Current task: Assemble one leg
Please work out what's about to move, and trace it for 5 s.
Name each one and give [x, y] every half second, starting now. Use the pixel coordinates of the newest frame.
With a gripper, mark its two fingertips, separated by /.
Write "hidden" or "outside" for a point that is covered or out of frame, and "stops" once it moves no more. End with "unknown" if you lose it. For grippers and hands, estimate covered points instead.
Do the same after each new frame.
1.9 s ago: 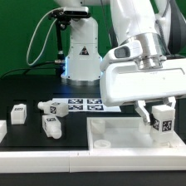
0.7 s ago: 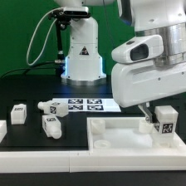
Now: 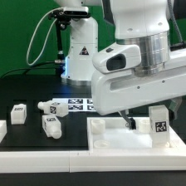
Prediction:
white table leg with tags: [160, 126] [154, 126] [157, 126] [160, 126] [161, 126] [161, 126] [162, 126] stops
white square tabletop: [134, 135] [129, 135] [131, 135] [134, 135] stops
gripper: [136, 129]/[168, 120] [146, 126]/[161, 123] [149, 125]/[165, 124] [157, 123]/[167, 126] [153, 122]/[178, 126] [148, 121]/[184, 119] [152, 122]/[183, 116] [157, 121]/[174, 120] [159, 120]/[171, 123] [148, 120]/[177, 121] [144, 122]/[179, 117]

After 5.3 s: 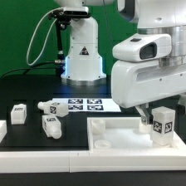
gripper: [151, 124]/[179, 115] [157, 121]/[171, 119] [156, 119]/[171, 121] [156, 119]/[170, 122] [145, 122]/[181, 120] [148, 125]/[176, 119] [156, 123]/[170, 121] [155, 122]/[171, 123] [157, 121]/[168, 125] [152, 119]/outside [150, 126]/[180, 121]

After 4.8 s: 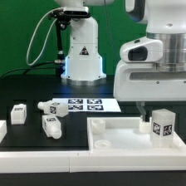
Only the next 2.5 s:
gripper: [150, 122]/[184, 121] [154, 126]/[178, 121] [157, 124]/[172, 124] [156, 122]/[170, 126] [158, 122]/[169, 126] [165, 121]/[166, 127]

